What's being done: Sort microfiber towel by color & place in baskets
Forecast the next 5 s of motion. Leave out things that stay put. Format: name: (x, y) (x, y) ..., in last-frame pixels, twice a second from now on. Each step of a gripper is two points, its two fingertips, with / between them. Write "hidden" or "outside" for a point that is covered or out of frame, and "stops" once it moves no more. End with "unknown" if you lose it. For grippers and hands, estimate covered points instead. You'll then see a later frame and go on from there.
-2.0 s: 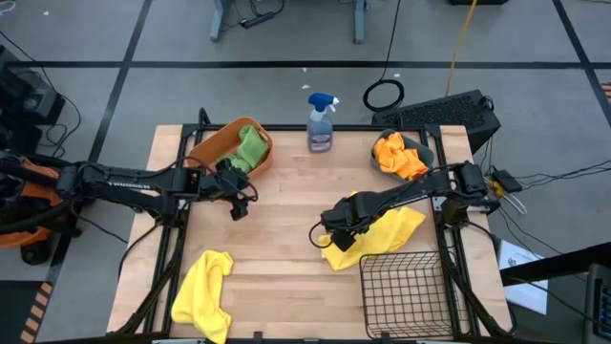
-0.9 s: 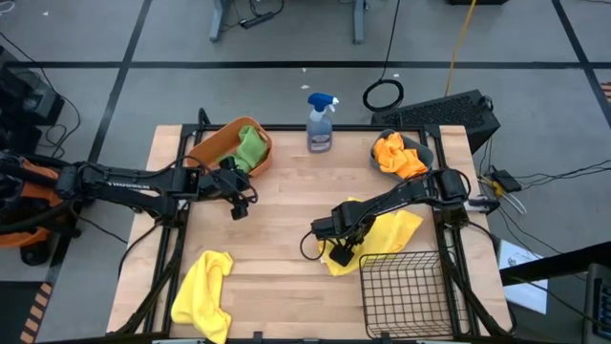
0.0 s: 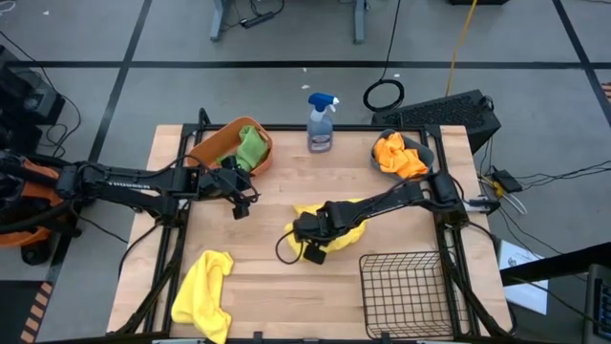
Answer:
yellow microfiber towel: (327, 226) (311, 229) (311, 238) (311, 242) (310, 245) (306, 250) (302, 244) (302, 240) stops
robot's left gripper: (255, 176)/(259, 194) (258, 176)/(262, 195) (272, 186)/(271, 205) (283, 199)/(280, 220) (285, 226)/(276, 246) (286, 248)/(276, 269) (293, 250)/(287, 273) (284, 241)/(285, 265) (292, 231)/(294, 259) (295, 240)/(295, 259) (297, 245)/(297, 246)
robot's right gripper: (318, 236)/(318, 236) (313, 234)/(313, 233) (321, 239)/(321, 239) (327, 248)/(327, 248) (326, 249)/(327, 249) (323, 262)/(323, 262) (313, 250)/(313, 249) (306, 244)/(306, 243) (300, 249)/(300, 249) (297, 240)/(297, 239) (297, 238)/(299, 233)

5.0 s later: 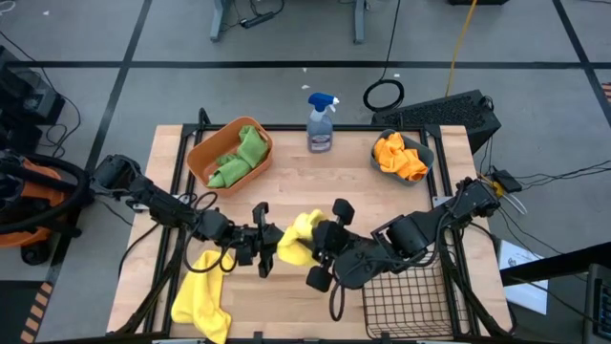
yellow microfiber towel: (302, 239) (303, 243) (309, 239) (309, 236) (301, 237) (301, 241) (336, 261) (380, 298) stops
robot's left gripper: (297, 245)/(297, 246) (298, 244)/(298, 244) (302, 236)/(302, 236) (301, 232)/(301, 232) (298, 243)/(298, 244) (297, 243)/(296, 252) (292, 239)/(290, 258) (289, 238)/(286, 256) (288, 239)/(285, 257) (284, 239)/(281, 257) (270, 244)/(268, 261)
robot's right gripper: (297, 238)/(299, 233) (314, 262)/(319, 242) (326, 298)/(330, 274) (298, 273)/(305, 247) (288, 242)/(298, 220) (299, 240)/(299, 238) (338, 261)/(338, 260) (390, 307)/(390, 306) (385, 292)/(386, 290) (378, 296)/(379, 293) (382, 301)/(388, 286)

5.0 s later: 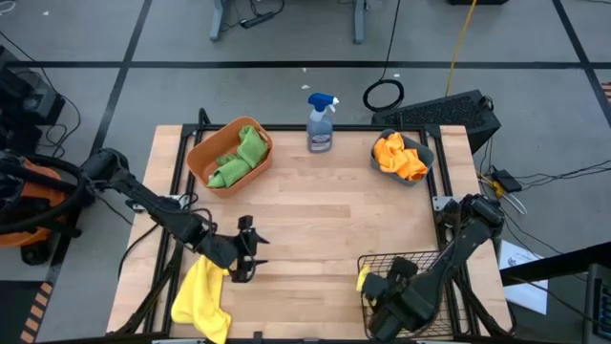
yellow microfiber towel: (202, 296) (202, 296) (202, 296) (202, 296) (203, 296) (208, 293) (219, 287) (231, 278) (252, 261) (261, 258) (262, 260)
robot's left gripper: (270, 244)/(268, 261) (243, 259)/(243, 276) (239, 264)/(239, 281) (230, 264)/(230, 280) (211, 281)/(207, 304) (203, 267)/(199, 295) (210, 268)/(207, 285) (226, 262)/(226, 264) (250, 247)/(250, 248) (255, 252)/(255, 253) (251, 255)/(251, 265)
robot's right gripper: (382, 301)/(388, 286) (384, 294)/(389, 280) (384, 298)/(393, 271) (382, 301)/(392, 273) (381, 301)/(391, 274) (375, 299)/(384, 271) (368, 291)/(378, 264) (321, 288)/(328, 257) (256, 279)/(259, 249) (250, 253)/(256, 230) (254, 250)/(254, 249)

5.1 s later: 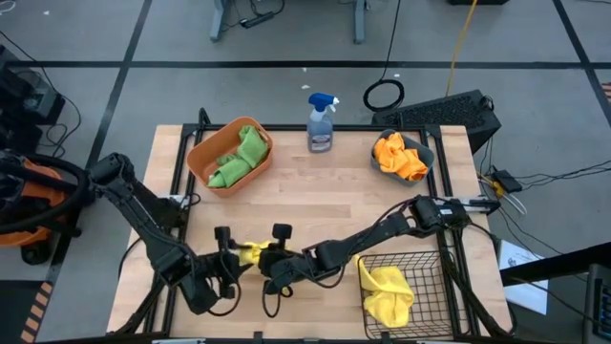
yellow microfiber towel: (263, 260) (270, 256) (273, 249) (274, 239) (285, 237) (288, 245) (291, 248) (291, 249) stops
robot's left gripper: (252, 249)/(252, 264) (250, 238)/(254, 261) (259, 254)/(259, 277) (287, 248)/(286, 273) (290, 225)/(295, 248) (300, 246)/(297, 271) (301, 256)/(294, 279) (306, 247)/(299, 271) (301, 252)/(293, 277) (300, 256)/(290, 281) (298, 261)/(291, 278)
robot's right gripper: (255, 251)/(256, 249) (273, 236)/(274, 235) (270, 241)/(270, 240) (274, 231)/(275, 229) (288, 240)/(288, 239) (289, 247)/(289, 246) (295, 245)/(295, 244) (287, 250)/(287, 249) (287, 259)/(287, 258) stops

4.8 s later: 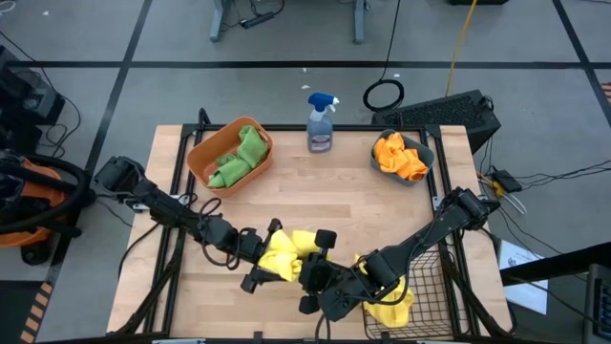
yellow microfiber towel: (290, 253) (298, 254) (296, 264) (294, 266) (296, 273) (298, 280) (336, 285) (377, 293) (395, 307) stops
robot's left gripper: (299, 257)/(290, 281) (295, 268)/(294, 270) (294, 273)/(292, 275) (292, 274)/(291, 277) (293, 274)/(291, 278) (298, 270)/(285, 291) (291, 265)/(278, 287) (293, 250)/(286, 273) (295, 241)/(289, 264) (295, 240)/(289, 259) (294, 243)/(289, 257)
robot's right gripper: (289, 259)/(289, 258) (289, 272)/(291, 262) (308, 282)/(313, 259) (304, 276)/(306, 258) (296, 265)/(297, 259) (303, 273)/(303, 272) (339, 283)/(339, 282) (387, 283)/(387, 282) (409, 305)/(410, 303) (409, 308)/(411, 305) (407, 319)/(413, 305)

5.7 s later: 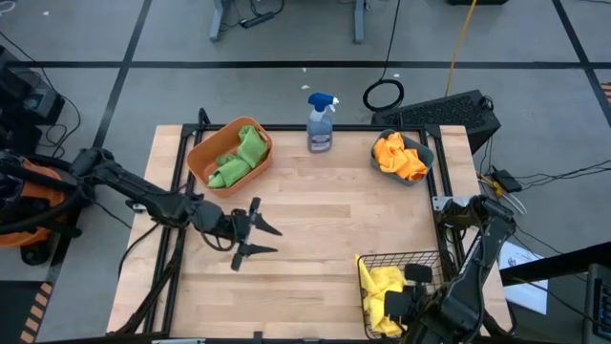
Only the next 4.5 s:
robot's left gripper: (282, 237)/(278, 252) (279, 220)/(278, 233) (281, 211)/(281, 211) (278, 208)/(278, 208) (265, 203)/(265, 203) (254, 198)/(254, 198) (249, 200)/(249, 200) (249, 203)/(249, 203) (245, 202)/(245, 203) (240, 200)/(240, 200)
robot's right gripper: (403, 309)/(404, 301) (349, 249)/(349, 249) (322, 215)/(322, 215) (339, 197)/(339, 197) (359, 200)/(359, 200) (363, 203)/(363, 203) (364, 206)/(364, 206) (368, 208)/(368, 208) (371, 208)/(371, 208) (376, 206)/(376, 206)

